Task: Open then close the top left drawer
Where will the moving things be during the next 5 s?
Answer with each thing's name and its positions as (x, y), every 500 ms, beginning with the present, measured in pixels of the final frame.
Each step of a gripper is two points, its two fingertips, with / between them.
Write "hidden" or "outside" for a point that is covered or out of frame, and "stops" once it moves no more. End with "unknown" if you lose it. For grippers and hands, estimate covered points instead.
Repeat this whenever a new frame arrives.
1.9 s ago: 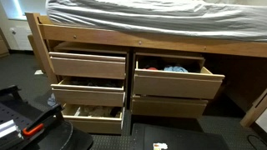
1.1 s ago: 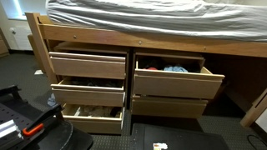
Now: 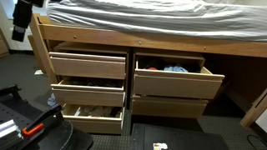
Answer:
gripper: (21, 40)/(20, 37) (60, 68)/(64, 63) (56, 72)/(64, 67) (56, 73)/(68, 65) (52, 74)/(65, 66) (73, 71)/(82, 61) (77, 75)/(86, 66) (65, 67)/(71, 58) (64, 68)/(67, 58) (71, 60)/(73, 50) (76, 56)/(77, 46)

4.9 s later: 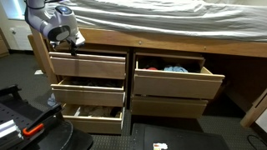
wooden drawer with grey clothes: (88, 66) (88, 66) (88, 66) (88, 66) (88, 66) (88, 66) (87, 67) (84, 69) (80, 73) stops
gripper: (76, 55)/(78, 45) (79, 55)/(81, 45) (82, 54)/(84, 45) (86, 63)/(88, 54) (86, 64)/(88, 55) (86, 65)/(88, 57) (90, 67)/(93, 60) (92, 65)/(96, 62) (89, 65)/(94, 64) (95, 57)/(99, 55) (88, 32)/(94, 38)

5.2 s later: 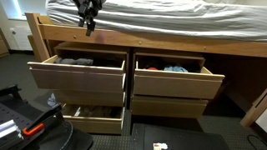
gripper: (82, 27)/(88, 35) (81, 27)/(87, 36) (89, 30)/(96, 34) (87, 34)/(95, 36) (71, 48)/(80, 53) (69, 51)/(78, 56) (62, 77)/(73, 81) (69, 80)/(79, 81) (74, 81)/(84, 78) (75, 80)/(84, 76) (76, 83)/(85, 78)

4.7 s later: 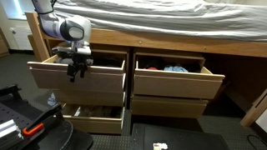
wooden drawer with grey clothes: (78, 75) (79, 74) (81, 72) (81, 72) (82, 71) (83, 70) (83, 70) (84, 69) (85, 69) (86, 68) (87, 67)
gripper: (74, 81)/(82, 77) (83, 82)/(91, 76) (87, 78)/(94, 71) (82, 77)/(88, 70) (81, 76)/(86, 68) (84, 74)/(89, 66) (84, 74)/(89, 66) (83, 73)/(88, 64) (84, 73)/(88, 64) (85, 72)/(89, 63) (86, 70)/(89, 61)

